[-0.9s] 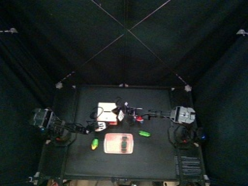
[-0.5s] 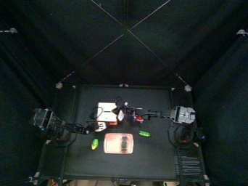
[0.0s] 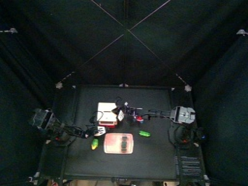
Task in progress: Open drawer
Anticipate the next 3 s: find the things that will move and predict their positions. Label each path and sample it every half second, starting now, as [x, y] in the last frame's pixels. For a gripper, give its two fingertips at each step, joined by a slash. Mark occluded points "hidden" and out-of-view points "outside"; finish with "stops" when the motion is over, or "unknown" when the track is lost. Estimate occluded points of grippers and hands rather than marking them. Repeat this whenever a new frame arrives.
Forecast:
wooden drawer with red front: [107, 119] [107, 122] [107, 124] [107, 125] [107, 126] stops
robot's left gripper: [106, 130]/[110, 129] [107, 133]/[111, 133] [106, 135]/[110, 135] [106, 137]/[110, 136] [106, 138]/[110, 137] [105, 138]/[109, 138] [104, 139]/[110, 139]

